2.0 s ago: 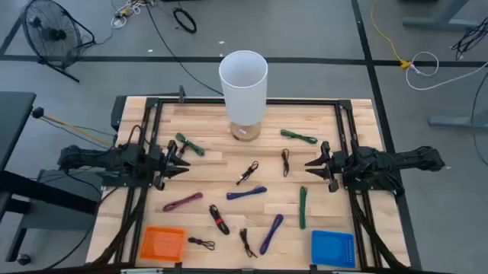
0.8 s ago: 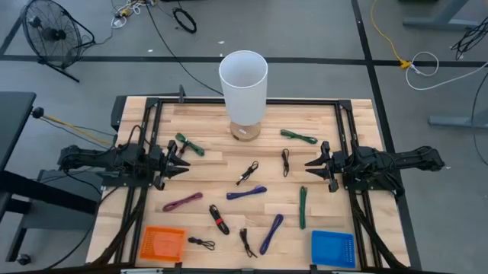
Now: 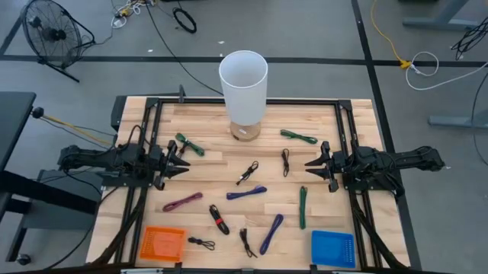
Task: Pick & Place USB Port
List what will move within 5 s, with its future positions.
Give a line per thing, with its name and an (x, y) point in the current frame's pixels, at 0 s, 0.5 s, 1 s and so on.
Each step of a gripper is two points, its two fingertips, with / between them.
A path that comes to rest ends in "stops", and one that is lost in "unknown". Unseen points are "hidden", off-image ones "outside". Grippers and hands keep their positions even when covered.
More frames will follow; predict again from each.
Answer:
robot's left gripper: (191, 166)/(189, 170) (191, 166)/(189, 170) (188, 175)/(186, 179) (190, 171)/(189, 175) (191, 167)/(190, 172) (192, 163)/(191, 167) (192, 154)/(192, 158) stops
robot's right gripper: (305, 170)/(304, 166) (305, 170)/(304, 166) (305, 170)/(304, 166) (305, 170)/(304, 166) (305, 170)/(304, 166) (308, 160)/(308, 156) (306, 141)/(308, 138) (303, 133)/(307, 129) (302, 136)/(310, 128) (299, 141)/(306, 134) (298, 141)/(301, 136)

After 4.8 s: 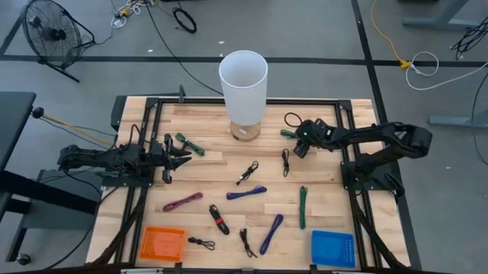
green bundled cable: (299, 136) (298, 137) (280, 150) (262, 162) (251, 164) (247, 163) stops
robot's left gripper: (192, 154)/(192, 158) (192, 154)/(192, 158) (192, 154)/(192, 158) (191, 154)/(191, 158) (187, 152)/(187, 156) (203, 152)/(203, 157) (232, 157)/(232, 162) (239, 160)/(239, 166) (241, 157)/(240, 167) (253, 161)/(252, 170) (252, 165)/(252, 167)
robot's right gripper: (298, 141)/(305, 133) (298, 141)/(298, 140) (284, 140)/(284, 140) (262, 164)/(262, 164) (250, 164)/(250, 164) stops

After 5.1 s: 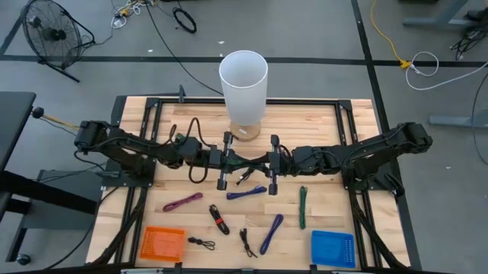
green bundled cable: (245, 164) (224, 163) (188, 185) (167, 211) (159, 232) (166, 239) (169, 241) stops
robot's left gripper: (252, 165)/(252, 166) (239, 161)/(239, 163) (200, 190)/(200, 191) (175, 213)/(175, 214) (163, 233)/(163, 234) (167, 238)/(167, 239) (167, 238)/(167, 239) (169, 241)/(170, 244) (169, 237)/(170, 242) (177, 201)/(178, 205) (170, 160)/(173, 163)
robot's right gripper: (247, 165)/(247, 162) (250, 166)/(251, 156) (255, 155)/(258, 145) (256, 148)/(260, 139) (258, 150)/(262, 142) (261, 157)/(265, 149) stops

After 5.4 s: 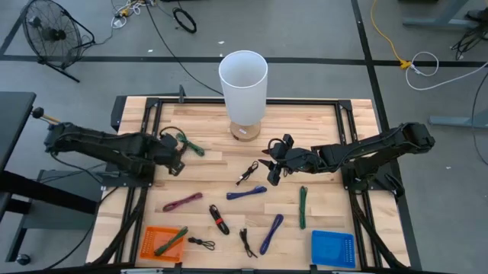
black USB cable: (179, 155) (179, 155) (179, 155) (179, 155) (181, 158) (204, 161) (227, 168) (240, 174) (243, 174) (244, 174) (267, 176)
robot's left gripper: (173, 154)/(176, 157) (181, 147)/(185, 149) (179, 149)/(183, 151) (180, 149)/(186, 153) (184, 157)/(185, 158) (205, 155)/(206, 156) (232, 170)/(232, 171) (247, 177)/(247, 178) stops
robot's right gripper: (258, 160)/(262, 152) (258, 160)/(261, 152) (258, 160)/(261, 152) (258, 162)/(261, 154) (258, 162)/(261, 154) (257, 162)/(261, 154) (250, 169)/(251, 160) (250, 177)/(250, 167) (240, 178)/(240, 168) (240, 174)/(240, 172) (262, 174)/(262, 172)

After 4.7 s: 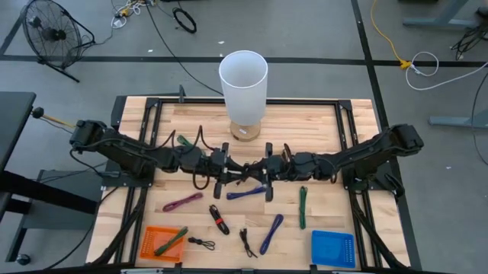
black USB cable: (244, 174) (284, 189) (325, 241) (330, 249) stops
robot's right gripper: (242, 170)/(242, 169) (283, 187)/(283, 186) (321, 245)/(322, 245) (331, 248)/(332, 247) (331, 243)/(332, 242) (328, 245)/(333, 238) (322, 238)/(327, 232) (298, 197)/(302, 192) (282, 164)/(288, 159) (281, 161)/(289, 155) (282, 164)/(291, 158)

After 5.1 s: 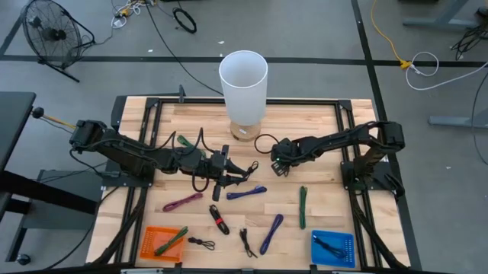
black USB cable: (285, 162) (286, 163) (288, 163) (296, 179) (310, 204) (322, 227) (332, 242) (335, 244) stops
robot's right gripper: (283, 164)/(291, 158) (283, 164)/(288, 161) (286, 163)/(286, 162) (296, 166)/(296, 165) (306, 196)/(307, 196) (328, 235)/(328, 235) (336, 248)/(337, 248) (336, 250)/(336, 249) (336, 249)/(337, 247) (336, 246)/(338, 243) (336, 244)/(338, 239)

